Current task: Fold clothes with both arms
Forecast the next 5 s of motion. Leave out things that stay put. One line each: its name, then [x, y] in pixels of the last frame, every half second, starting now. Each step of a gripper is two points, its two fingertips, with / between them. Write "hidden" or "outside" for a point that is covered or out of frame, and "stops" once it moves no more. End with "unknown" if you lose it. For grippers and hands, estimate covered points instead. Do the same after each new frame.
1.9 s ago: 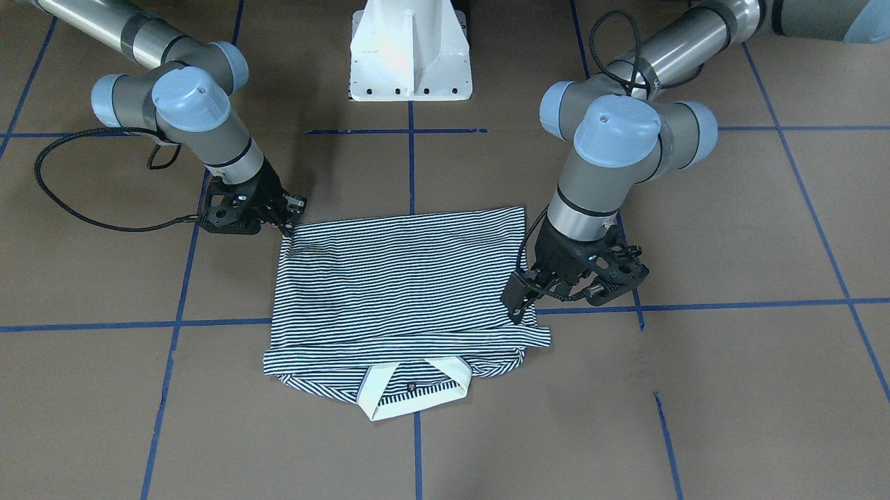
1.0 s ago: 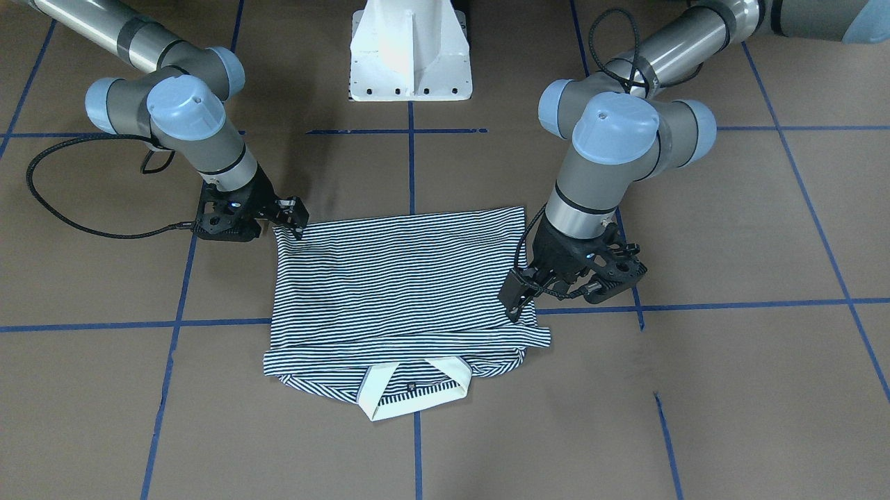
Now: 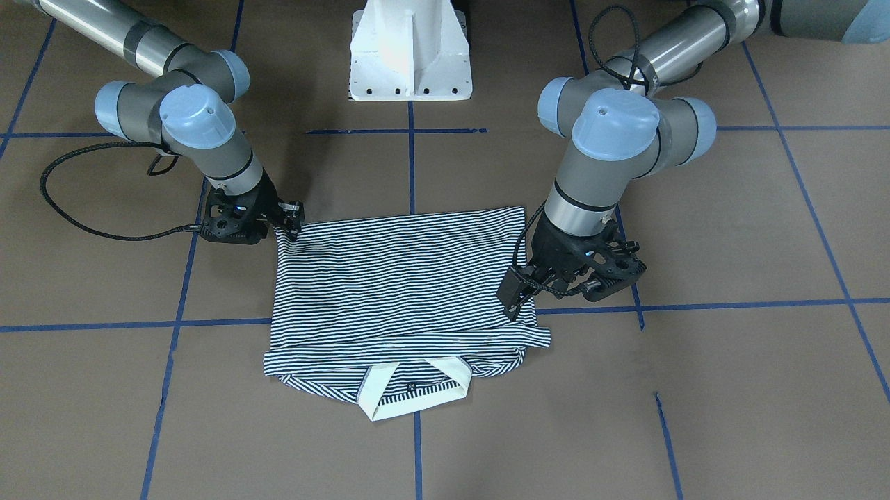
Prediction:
striped shirt with white collar: [402, 304] [401, 304] [401, 303] [398, 299] [364, 261] [330, 222] [302, 190] stops
robot's left gripper: [554, 299]/[510, 318] [554, 298]/[510, 318] [553, 298]/[510, 318] [551, 295]/[506, 314] [535, 276]/[490, 294] [505, 252]/[461, 269] [488, 234]/[445, 249] [463, 176]/[427, 193] [451, 155]/[422, 174] [450, 158]/[424, 176] [438, 169]/[436, 171]
robot's right gripper: [295, 237]/[269, 236] [296, 236]/[270, 235] [285, 237]/[281, 237] [276, 222]/[275, 222] [236, 151]/[235, 151] [231, 98]/[230, 98] [247, 76]/[233, 76] [272, 90]/[229, 92] [264, 110]/[221, 112] stops

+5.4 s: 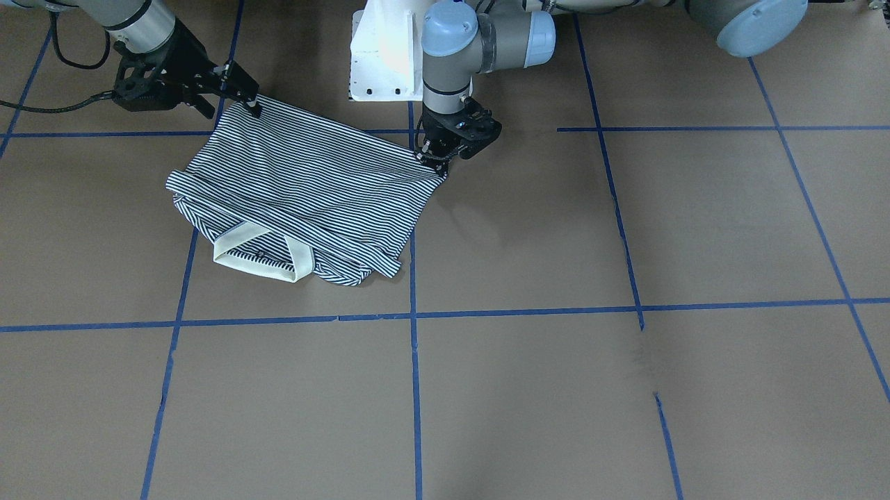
striped shirt with white collar: [302, 193] [338, 210] [364, 231] [380, 255] [396, 279] [400, 282] stops
robot's left gripper: [441, 175]/[440, 176] [471, 220]/[470, 220] [497, 283]/[496, 284] [487, 352]/[485, 352] [481, 388]/[479, 389] [507, 402]/[478, 409] [531, 366]/[477, 375] [548, 288]/[496, 294] [558, 237]/[507, 241] [555, 231]/[505, 234] [554, 231]/[504, 234]
robot's right gripper: [259, 115]/[215, 116] [261, 113]/[218, 115] [265, 116]/[222, 119] [272, 120]/[229, 124] [283, 126]/[239, 131] [285, 142]/[240, 146] [303, 173]/[257, 175] [347, 175]/[298, 176] [373, 167]/[326, 167] [373, 173]/[328, 175] [365, 177]/[321, 179]

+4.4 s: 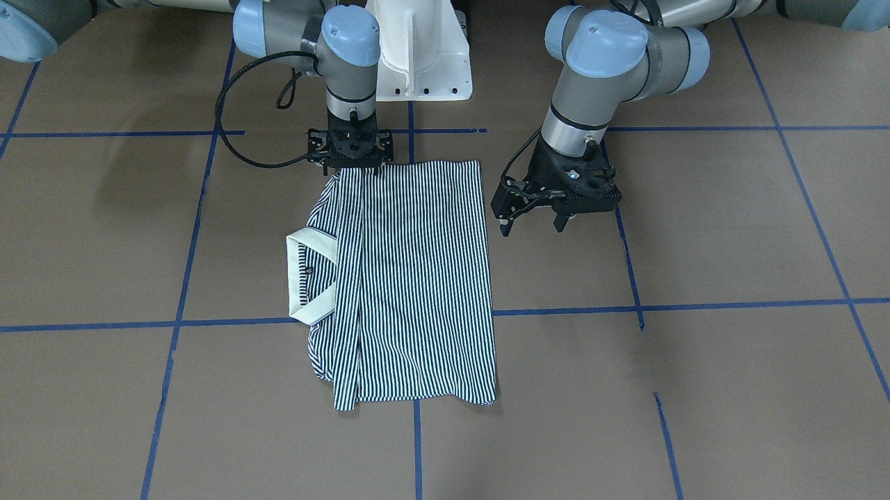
robot's left gripper: [555, 231]/[505, 235] [554, 231]/[505, 234] [552, 231]/[503, 235] [544, 226]/[495, 231] [540, 224]/[492, 229] [539, 222]/[490, 226] [541, 221]/[491, 225] [538, 219]/[489, 223] stops
robot's right gripper: [374, 172]/[328, 173] [367, 176]/[323, 178] [357, 181]/[312, 184] [323, 190]/[275, 193] [284, 184]/[232, 189] [346, 196]/[298, 203] [355, 185]/[311, 193] [333, 193]/[288, 199] [274, 201]/[224, 208] [317, 223]/[265, 233] [358, 251]/[310, 262]

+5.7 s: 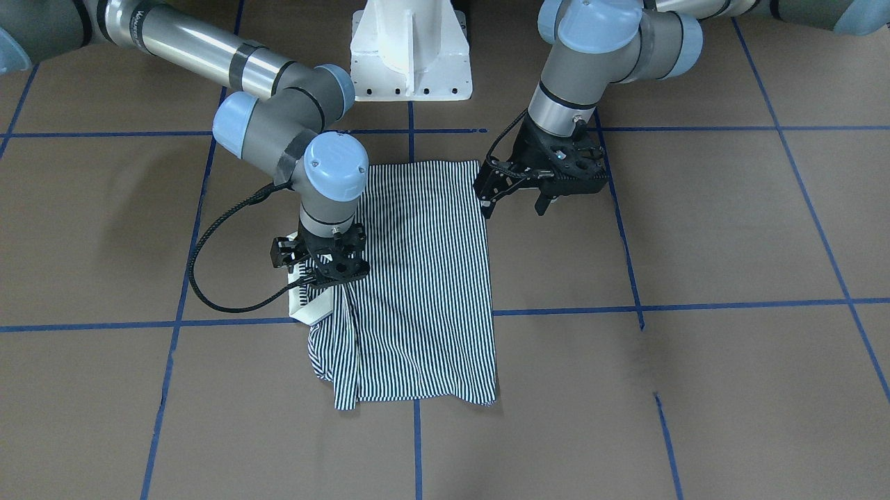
robot's left gripper: [536, 214]/[486, 217] [532, 213]/[482, 215] [538, 212]/[488, 214] [576, 195]/[524, 194] [583, 184]/[529, 182] [581, 180]/[526, 178] [579, 178]/[525, 175] [581, 180]/[527, 178] [594, 186]/[539, 184] stops
robot's right gripper: [339, 259]/[291, 270] [254, 281]/[200, 296] [292, 300]/[234, 317] [332, 326]/[278, 344] [356, 315]/[306, 334] [351, 319]/[302, 336] [283, 365]/[226, 385] [275, 374]/[214, 395] [359, 352]/[305, 371] [367, 369]/[315, 386] [324, 397]/[268, 417]

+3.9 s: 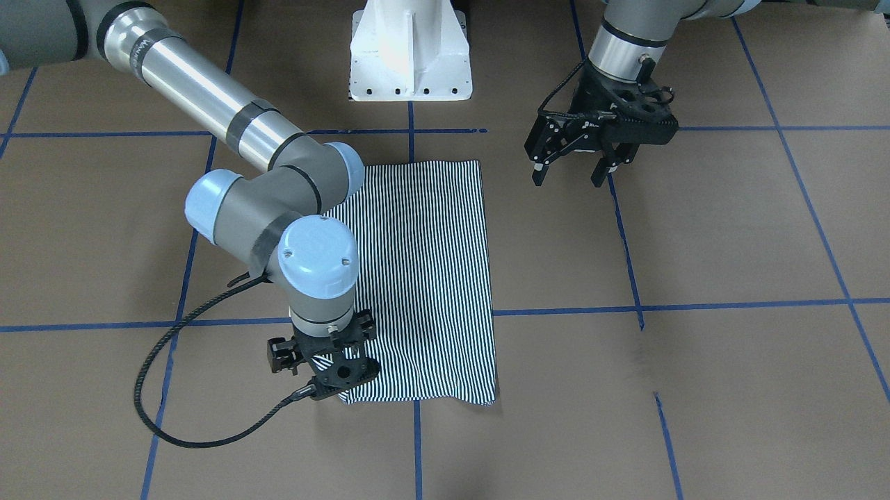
robot's left gripper: [593, 186]/[538, 184] [599, 187]/[544, 186] [599, 187]/[544, 185] [599, 187]/[544, 186] [585, 183]/[534, 187] [528, 174]/[485, 188] [495, 175]/[459, 195] [489, 168]/[455, 189] [483, 160]/[450, 181] [487, 164]/[456, 185] [481, 171]/[462, 183]
robot's right gripper: [351, 350]/[296, 369] [370, 367]/[318, 384] [334, 392]/[279, 411] [290, 417]/[230, 440] [321, 366]/[261, 385] [317, 259]/[260, 268] [305, 217]/[251, 223] stops

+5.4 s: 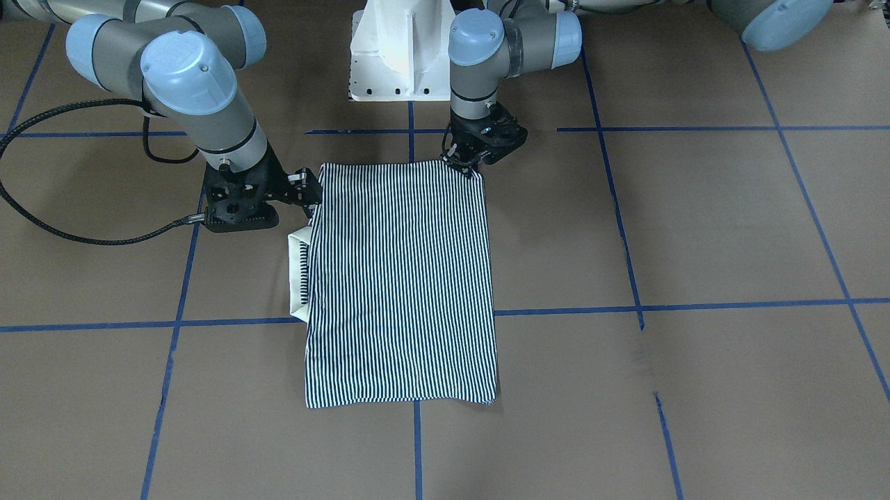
striped shirt with white collar: [399, 283] [402, 280] [405, 276] [407, 272] [407, 272] [407, 272] [407, 272] [407, 272] [407, 272] [406, 271] [410, 259]
robot's left gripper: [473, 174]/[465, 179] [471, 173]/[470, 173] [478, 159]/[477, 159] stops
robot's right gripper: [309, 214]/[255, 219] [311, 213]/[256, 218] [346, 199]/[298, 191] [382, 186]/[345, 168] [370, 187]/[337, 164] [369, 192]/[332, 172] [369, 192]/[330, 175] [368, 194]/[329, 177] [364, 194]/[333, 180] [359, 193]/[339, 184] [354, 189]/[353, 188]

